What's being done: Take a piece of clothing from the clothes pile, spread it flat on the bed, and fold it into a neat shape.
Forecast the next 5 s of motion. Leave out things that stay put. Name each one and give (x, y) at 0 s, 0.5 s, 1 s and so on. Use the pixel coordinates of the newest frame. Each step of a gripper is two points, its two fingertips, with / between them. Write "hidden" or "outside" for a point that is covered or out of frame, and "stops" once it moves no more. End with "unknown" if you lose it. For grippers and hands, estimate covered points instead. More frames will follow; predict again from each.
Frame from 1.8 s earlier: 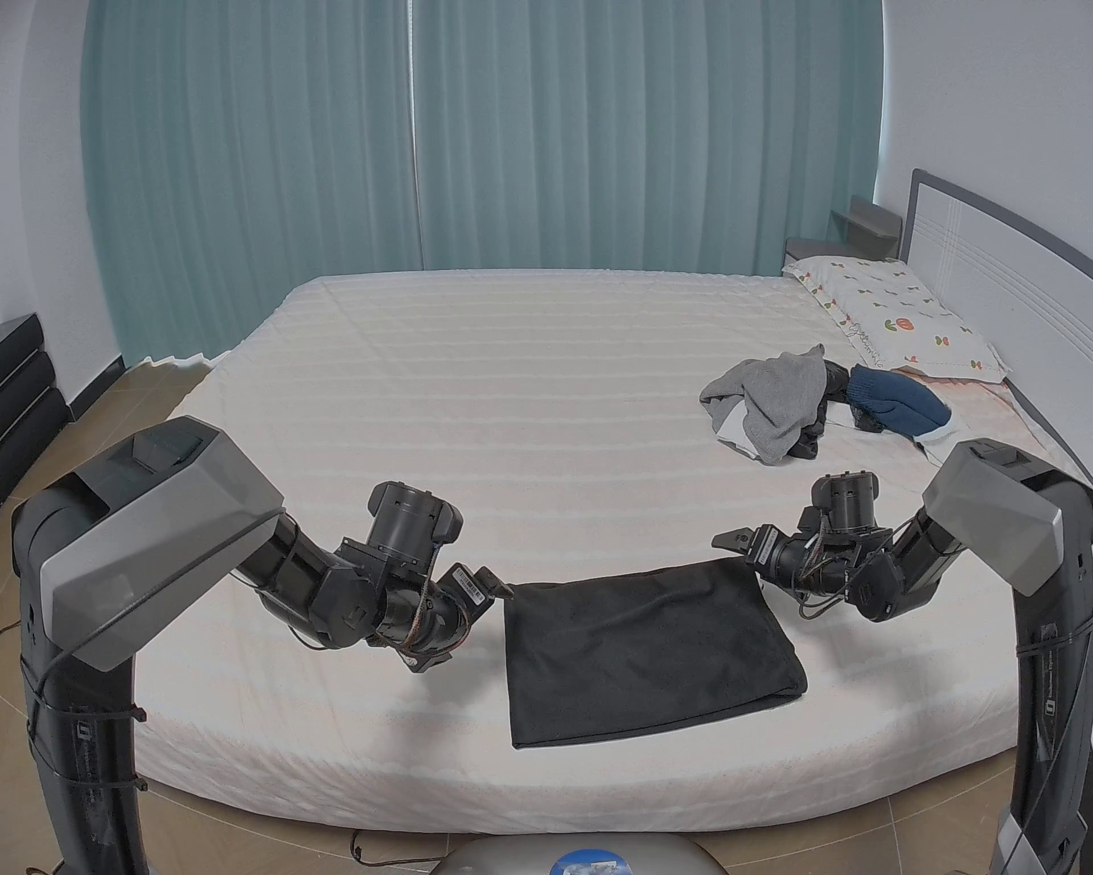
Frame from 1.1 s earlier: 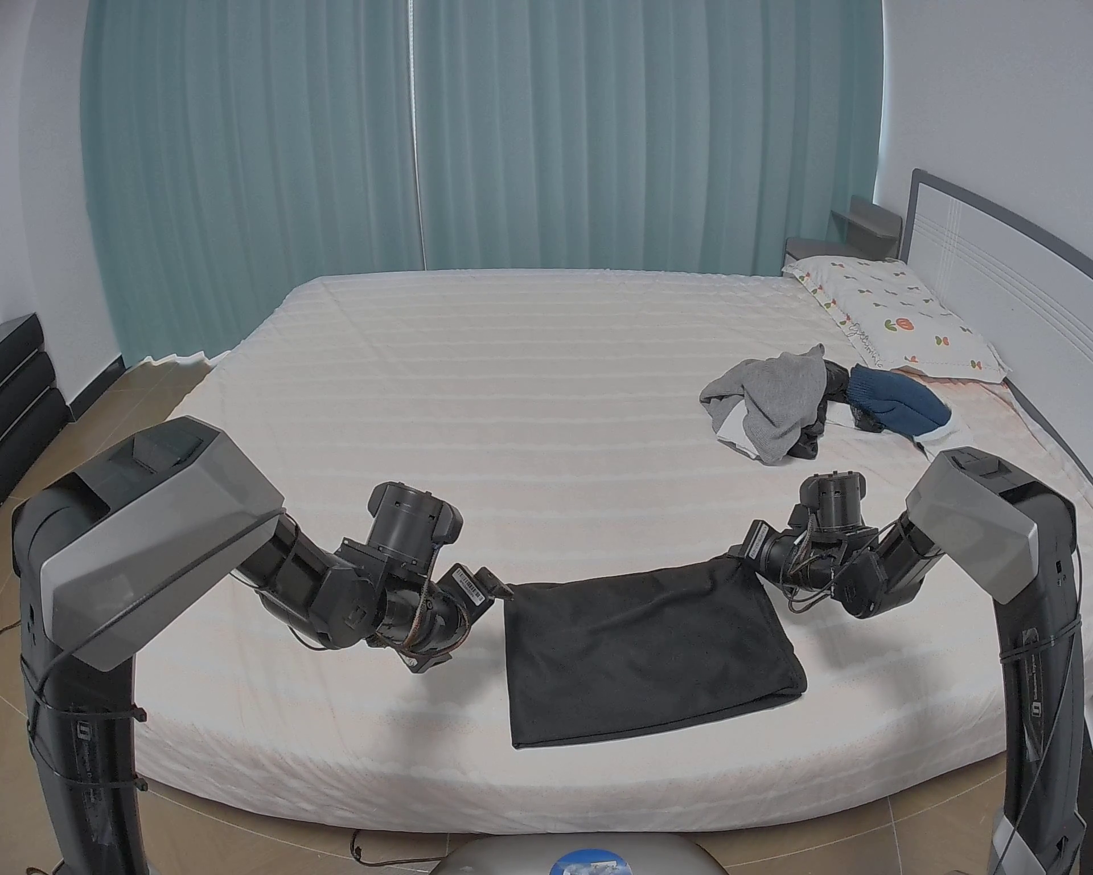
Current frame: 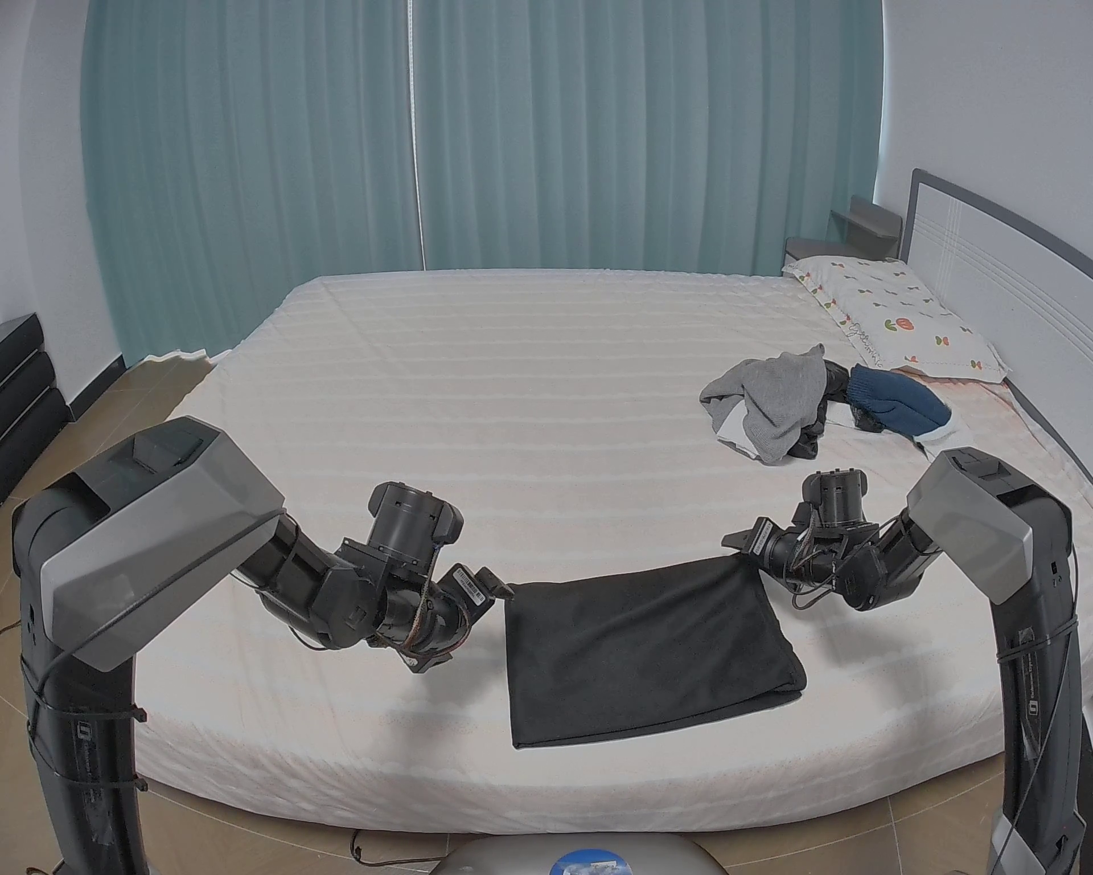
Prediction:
black folded garment: (644, 648) (644, 648) (618, 648) (611, 653) (608, 654) stops
robot's left gripper: (449, 653)/(508, 597) (452, 654)/(509, 595) (453, 646)/(511, 589) (446, 650)/(512, 609) (455, 659)/(522, 624) (485, 648)/(497, 642) (484, 643)/(489, 641) (476, 619)/(481, 616) (470, 619)/(475, 616) stops
robot's right gripper: (724, 530)/(757, 556) (749, 531)/(787, 578) (778, 537)/(805, 592) (774, 543)/(798, 601) (770, 546)/(794, 603) stops

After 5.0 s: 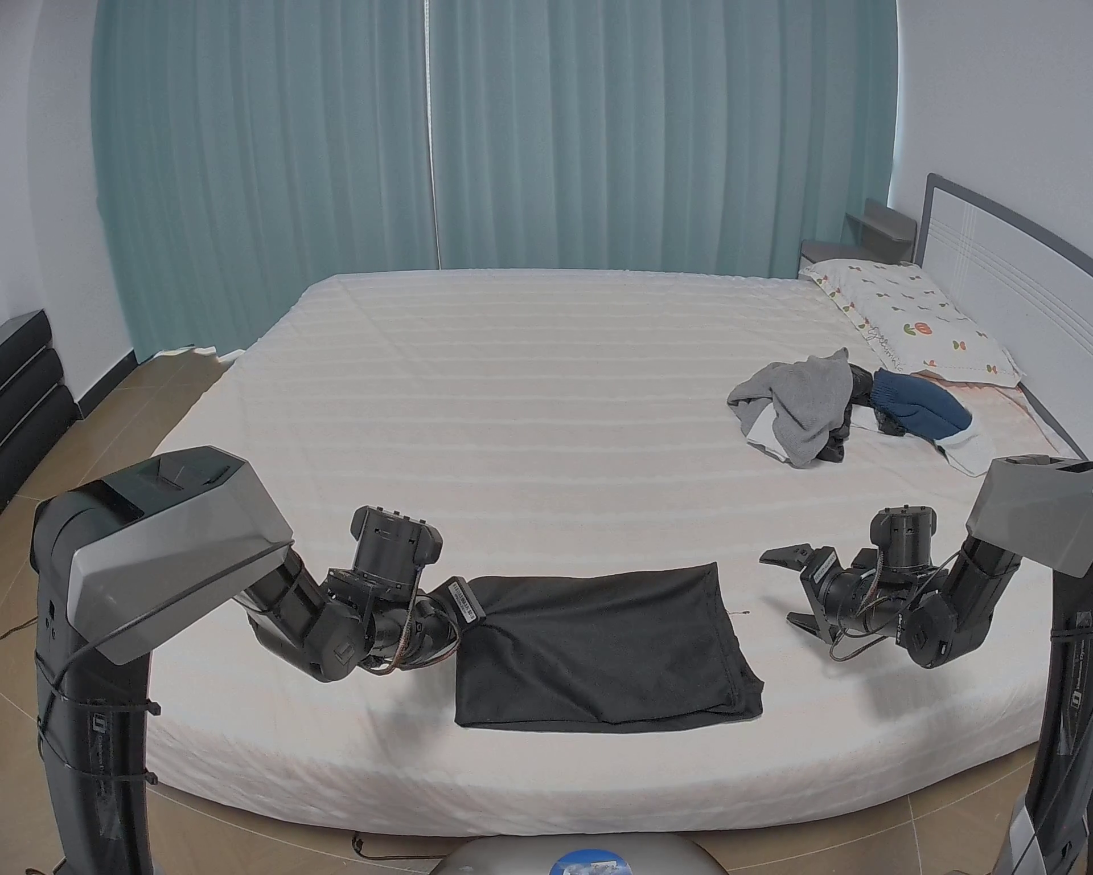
robot's left gripper: (464, 624)/(468, 621) (461, 627)/(466, 624) (460, 632)/(465, 629) (463, 632)/(468, 629) (463, 635)/(467, 631) (428, 646)/(488, 599) (383, 600)/(439, 542) (286, 539)/(342, 469) (135, 515)/(189, 450) (27, 562)/(70, 518) outside
robot's right gripper: (766, 551)/(791, 607) (766, 551)/(791, 608) (766, 552)/(791, 608) (765, 552)/(791, 609) (765, 553)/(791, 609) (766, 554)/(792, 610) (781, 546)/(814, 600) (828, 526)/(881, 559) (921, 490)/(977, 506) (1003, 610)/(1054, 597) (1086, 632)/outside

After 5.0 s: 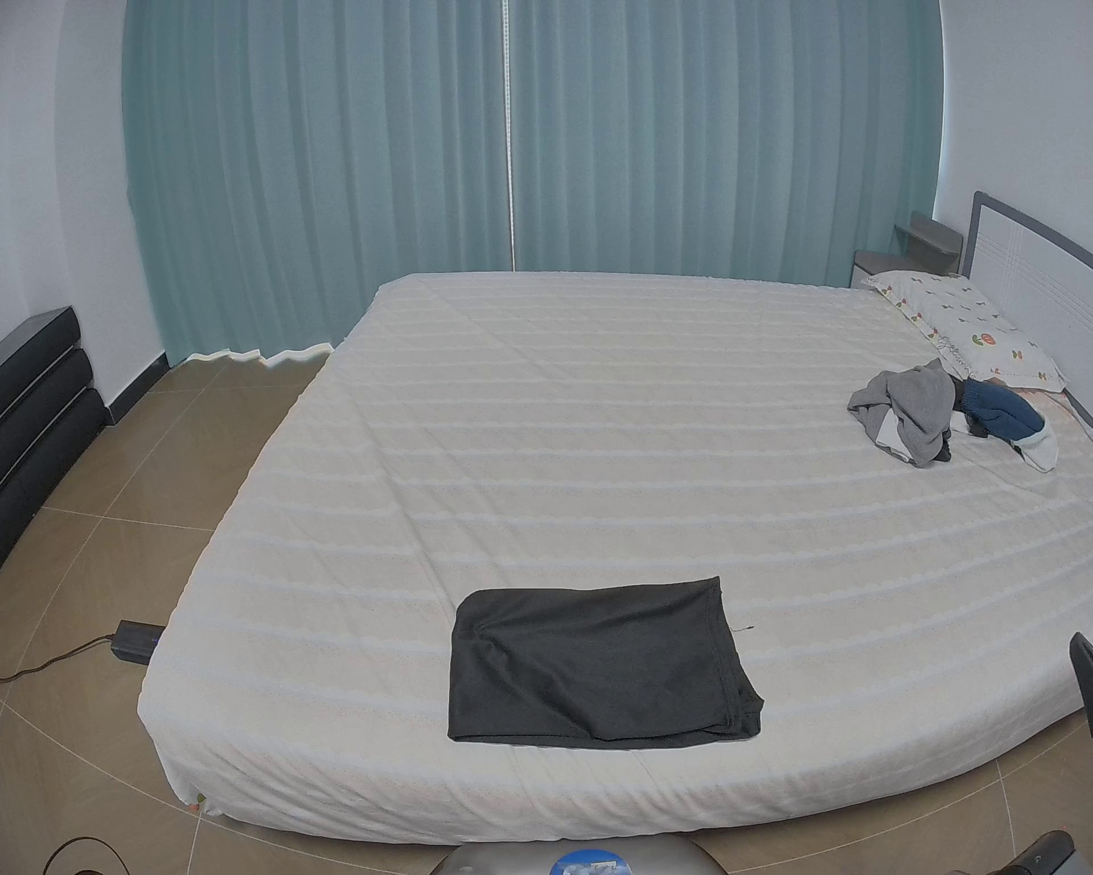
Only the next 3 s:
robot's left gripper: outside outside outside/(6, 693) (5, 702)/(69, 722) (38, 716)/(111, 754) (52, 729)/(128, 769) (53, 729)/(128, 769)
robot's right gripper: (1086, 632)/outside outside outside (1036, 727)/outside (1019, 743)/(1079, 701) stops

